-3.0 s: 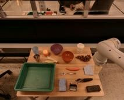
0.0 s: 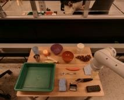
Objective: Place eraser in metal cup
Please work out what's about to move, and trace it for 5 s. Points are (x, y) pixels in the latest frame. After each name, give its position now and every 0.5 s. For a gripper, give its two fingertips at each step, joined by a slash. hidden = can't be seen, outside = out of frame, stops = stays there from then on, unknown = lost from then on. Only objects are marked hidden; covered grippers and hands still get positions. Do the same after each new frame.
robot's right gripper: (92, 77)/(88, 63) (90, 79)/(87, 65) (90, 80)/(87, 66) (94, 86)/(90, 71) (97, 93)/(92, 77) (98, 94)/(93, 78) (96, 95)/(92, 79) (95, 95)/(91, 80) (93, 95)/(89, 80) (94, 96)/(89, 80) (95, 96)/(91, 80)

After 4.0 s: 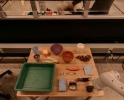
black eraser: (93, 89) (93, 89) (93, 89) (93, 89) (93, 89) (93, 89) (92, 89) (90, 88) (89, 86) (87, 85) (85, 83)
robot's right gripper: (93, 95)/(89, 80) (94, 96)/(89, 80) (95, 96)/(91, 80) (97, 96)/(93, 80) (98, 97)/(93, 82) (97, 95)/(94, 84) (95, 94)/(93, 85) (94, 89)/(94, 87) (96, 87)/(96, 86) (93, 80)/(92, 79) (86, 72)/(86, 71)

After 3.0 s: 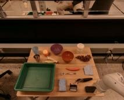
black eraser: (92, 89) (90, 88) (89, 86) (87, 85) (85, 83) (83, 82) (82, 80) (80, 79) (78, 77) (77, 76) (76, 76)
robot's right gripper: (95, 94)/(93, 85) (94, 89)/(94, 87) (96, 87)/(96, 86) (93, 80)/(92, 79) (86, 72)/(86, 71) (80, 73)/(79, 71) (79, 73)/(79, 71) (79, 74)/(79, 72) (78, 74)/(77, 72) (78, 75)/(77, 72) (77, 75)/(76, 73)

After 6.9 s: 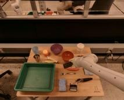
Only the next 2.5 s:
black eraser: (69, 64) (62, 59) (53, 57) (50, 55) (46, 57) (44, 57)
robot's right gripper: (70, 63)/(70, 63) (63, 57)/(63, 57) (55, 56)/(54, 55) (52, 53)/(51, 52) (47, 55)/(46, 54) (44, 56)/(44, 55)

